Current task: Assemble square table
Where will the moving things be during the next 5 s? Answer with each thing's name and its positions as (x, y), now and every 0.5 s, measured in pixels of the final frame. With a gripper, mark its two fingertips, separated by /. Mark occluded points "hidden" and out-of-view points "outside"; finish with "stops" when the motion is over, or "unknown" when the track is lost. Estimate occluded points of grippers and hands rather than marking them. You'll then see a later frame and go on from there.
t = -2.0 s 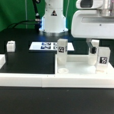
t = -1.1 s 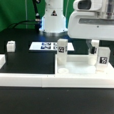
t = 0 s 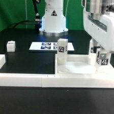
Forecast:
gripper: (97, 53)/(102, 57) (100, 53)/(100, 56) (101, 50)/(111, 58) (96, 51)/(113, 58) (94, 56)/outside (98, 57)/(112, 60) (98, 57)/(106, 60) (101, 57)/(103, 60) (102, 56)/(102, 61) (98, 55)/(109, 62) (94, 56)/(112, 62)

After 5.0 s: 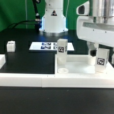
gripper: (94, 56)/(112, 62) (99, 58)/outside (93, 57)/outside (92, 56)/(113, 59) (98, 56)/(107, 59) (101, 57)/(107, 60) (107, 58)/(106, 62) (105, 56)/(106, 62) (99, 57)/(111, 63) (95, 58)/outside (99, 59)/(109, 61)

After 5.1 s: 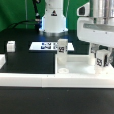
white table leg with tags: (102, 61) (103, 61) (102, 62) (102, 62) (102, 62) (102, 62) (102, 62) (102, 62) (102, 62) (101, 62) (100, 62)
gripper: (99, 59)/(108, 61) (102, 58)/(103, 62) (105, 58)/(102, 62) (100, 59)/(105, 64) (96, 59)/(110, 63) (91, 59)/(112, 62) (96, 60)/(104, 62) (97, 59)/(101, 62) (101, 59)/(99, 62) (98, 58)/(95, 61) (99, 57)/(93, 64)

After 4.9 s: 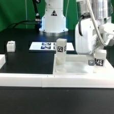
gripper: (99, 57)/(94, 63) (99, 57)/(93, 64) (99, 57)/(93, 64) (99, 54)/(93, 60) (89, 34)/(87, 37) (78, 35)/(86, 35) (43, 36)/(57, 34) (36, 38)/(54, 36) (9, 41)/(27, 40) (10, 41)/(29, 40) (3, 43)/(19, 43)

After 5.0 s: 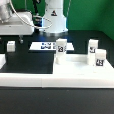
white table leg with tags: (11, 46) (11, 46) (11, 46) (11, 46) (11, 46) (10, 46) (10, 46) (9, 41) (11, 29) (18, 28) (31, 17)
gripper: (3, 43)/(19, 43) (5, 44)/(21, 43) outside/(13, 42) (0, 43)/(15, 43) (2, 45)/(17, 44) (6, 45)/(13, 44) (6, 45)/(13, 44) (4, 37)/(11, 36) (5, 27)/(12, 27) (16, 22)/(24, 22) (27, 12)/(36, 13)

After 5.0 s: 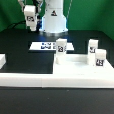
white table leg with tags: (31, 17) (36, 20) (53, 23) (55, 24) (58, 33) (58, 35) (58, 40) (61, 48) (63, 53) (64, 57) (62, 59)
white square tabletop: (82, 65) (82, 65) (82, 65) (82, 65) (82, 65) (82, 65) (82, 65) (82, 65) (82, 65) (82, 65) (80, 65)
gripper: (27, 12)/(36, 13) (23, 14)/(32, 15) (51, 16)/(61, 16) (51, 17)/(60, 17) (51, 25)/(61, 25) (54, 28)/(64, 28) (53, 35)/(63, 36) (58, 41)/(68, 42) (59, 46)/(69, 47) (60, 50)/(70, 51) (58, 52)/(68, 54)

